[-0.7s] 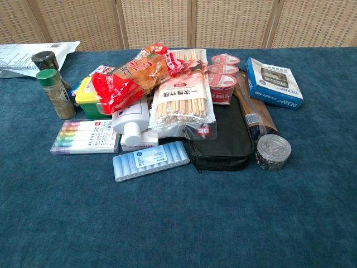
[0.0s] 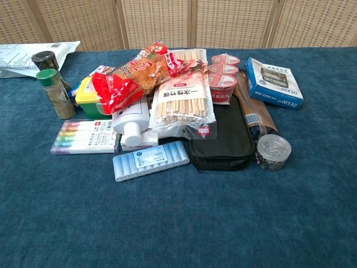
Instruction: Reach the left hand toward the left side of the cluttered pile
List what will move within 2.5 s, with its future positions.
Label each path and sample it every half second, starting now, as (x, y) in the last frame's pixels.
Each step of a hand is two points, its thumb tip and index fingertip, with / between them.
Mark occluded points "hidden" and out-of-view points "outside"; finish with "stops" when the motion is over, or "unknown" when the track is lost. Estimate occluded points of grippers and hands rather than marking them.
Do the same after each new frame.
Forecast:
red and orange snack bag: (138, 77) (138, 77) (138, 77) (141, 76) (144, 73) (142, 70)
five-fingered robot hand: outside outside (64, 65)/(74, 28) (124, 77)/(126, 49) (144, 83)/(148, 55) (142, 79)/(145, 51)

